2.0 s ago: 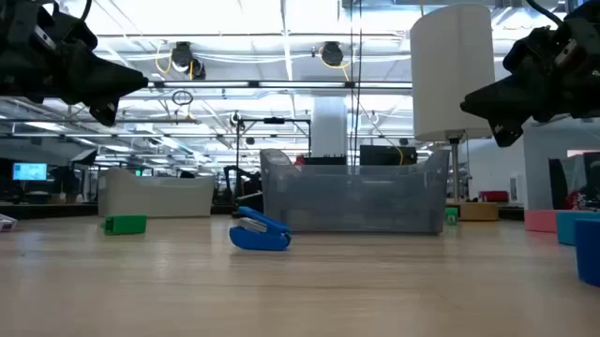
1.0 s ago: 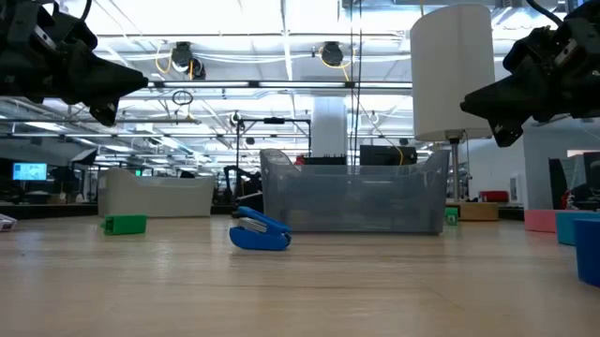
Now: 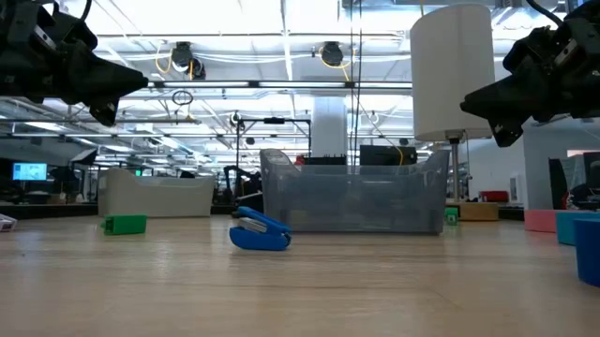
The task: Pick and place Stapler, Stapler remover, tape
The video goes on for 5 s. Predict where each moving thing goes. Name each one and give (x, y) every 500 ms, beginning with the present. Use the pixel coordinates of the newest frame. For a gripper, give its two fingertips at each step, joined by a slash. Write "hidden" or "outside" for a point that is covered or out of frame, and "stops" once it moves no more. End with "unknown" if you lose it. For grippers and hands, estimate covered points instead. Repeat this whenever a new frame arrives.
robot's left gripper: (146, 79)/(144, 75) (146, 79)/(144, 76) (150, 55)/(148, 51) (142, 11)/(139, 6) (213, 11)/(213, 6) (286, 56)/(286, 53) (285, 145)/(287, 143) (289, 150)/(290, 149) (288, 151)/(290, 150) (289, 154)/(296, 149) (275, 165)/(284, 163)
robot's right gripper: (467, 127)/(464, 132) (451, 95)/(450, 101) (453, 68)/(451, 75) stops

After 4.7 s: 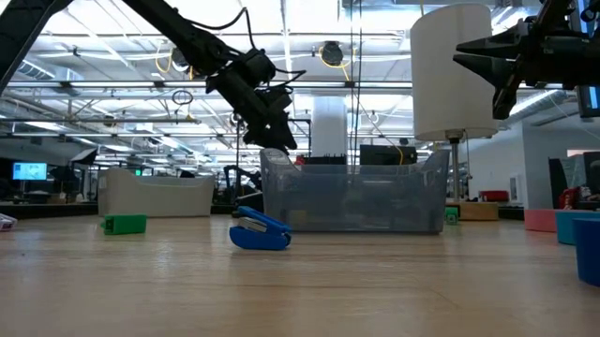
robot's left gripper: (289, 154)/(297, 149) (268, 170)/(276, 169) (264, 176)/(274, 174) (269, 190)/(279, 188) (263, 190)/(274, 188) (261, 199)/(271, 199) (258, 215)/(269, 215) (259, 215)/(269, 216) (256, 213)/(264, 217) (248, 215)/(253, 216) (245, 213)/(250, 214)

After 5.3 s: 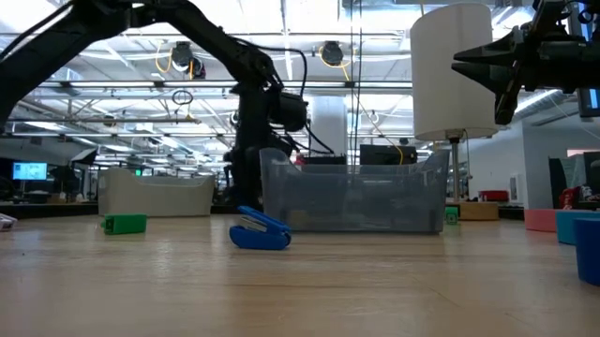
black stapler: (260, 193) (269, 150) (285, 102) (217, 72) (148, 41) (80, 11) hidden hidden hidden hidden hidden
robot's left gripper: (242, 200)/(246, 200) (251, 159)/(256, 157) (265, 116)/(271, 110) (258, 92)/(267, 81) (143, 60)/(153, 49) outside outside outside outside outside outside
robot's right gripper: (451, 80)/(449, 87) (451, 74)/(450, 80) (460, 40)/(457, 47) (436, 13)/(432, 21) (426, 24)/(421, 33) (432, 24)/(427, 31) stops

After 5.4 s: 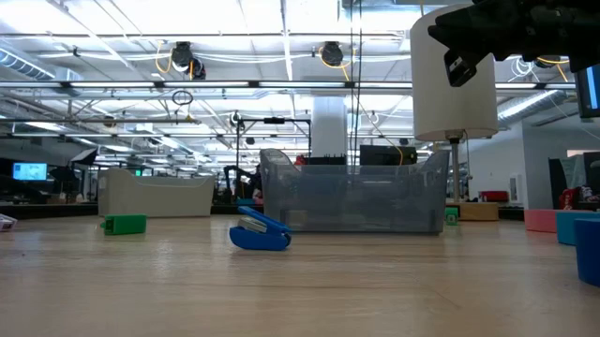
robot's left gripper: outside outside outside outside (122, 92)/(139, 77) (172, 114)/(177, 110) (160, 92)/(160, 92) (153, 91)/(154, 90) stops
robot's right gripper: (435, 24)/(430, 31) (435, 24)/(430, 31) (435, 24)/(430, 31) (435, 24)/(430, 31) (421, 26)/(418, 33) (402, 19)/(401, 25) (341, 11)/(344, 14) (295, 52)/(300, 53) (311, 137)/(316, 137) (316, 158)/(322, 159) (316, 159)/(326, 160)

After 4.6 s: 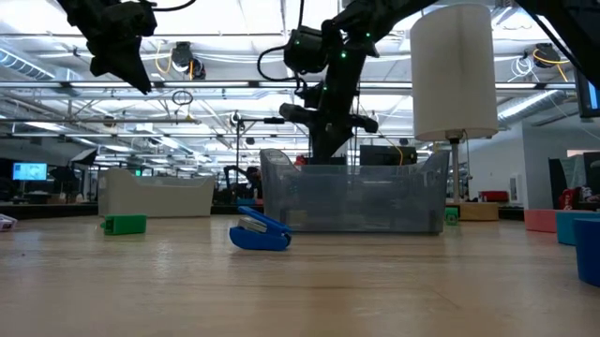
robot's left gripper: (152, 92)/(153, 91) (152, 92)/(153, 91) (151, 92)/(152, 91) (149, 94)/(150, 92) (149, 94)/(150, 92) (149, 93)/(150, 92) (131, 92)/(132, 90) (119, 73)/(120, 72) (139, 94)/(140, 92) (143, 83)/(143, 81) (143, 83)/(143, 80)
robot's right gripper: (318, 159)/(323, 159) (314, 159)/(327, 160) (319, 183)/(338, 185) (316, 171)/(334, 174) (313, 170)/(331, 173) (314, 171)/(342, 174) (327, 178)/(360, 178) (333, 180)/(367, 180) (336, 181)/(369, 180) (340, 182)/(375, 182) (334, 196)/(370, 202)

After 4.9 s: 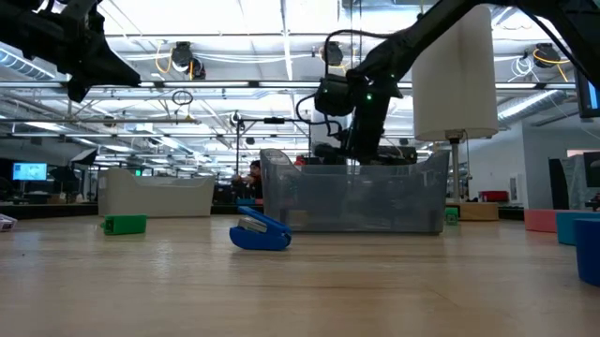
pale green stapler: hidden hidden hidden hidden hidden hidden hidden hidden (308, 146) (294, 133) (285, 109)
robot's left gripper: (143, 83)/(143, 80) (143, 83)/(143, 80) (143, 83)/(143, 80) (143, 83)/(143, 80) (143, 82)/(143, 80) (143, 83)/(143, 80) (143, 82)/(143, 80) (143, 82)/(143, 80) (143, 81)/(144, 78) (162, 58)/(162, 48) (198, 66)/(197, 47)
robot's right gripper: (333, 194)/(368, 200) (333, 196)/(369, 202) (333, 196)/(368, 201) (335, 195)/(367, 200) (338, 197)/(366, 201) (342, 197)/(362, 201) (346, 198)/(358, 200) (334, 194)/(346, 196) (311, 152)/(321, 156) (291, 118)/(300, 123) (285, 104)/(291, 108)

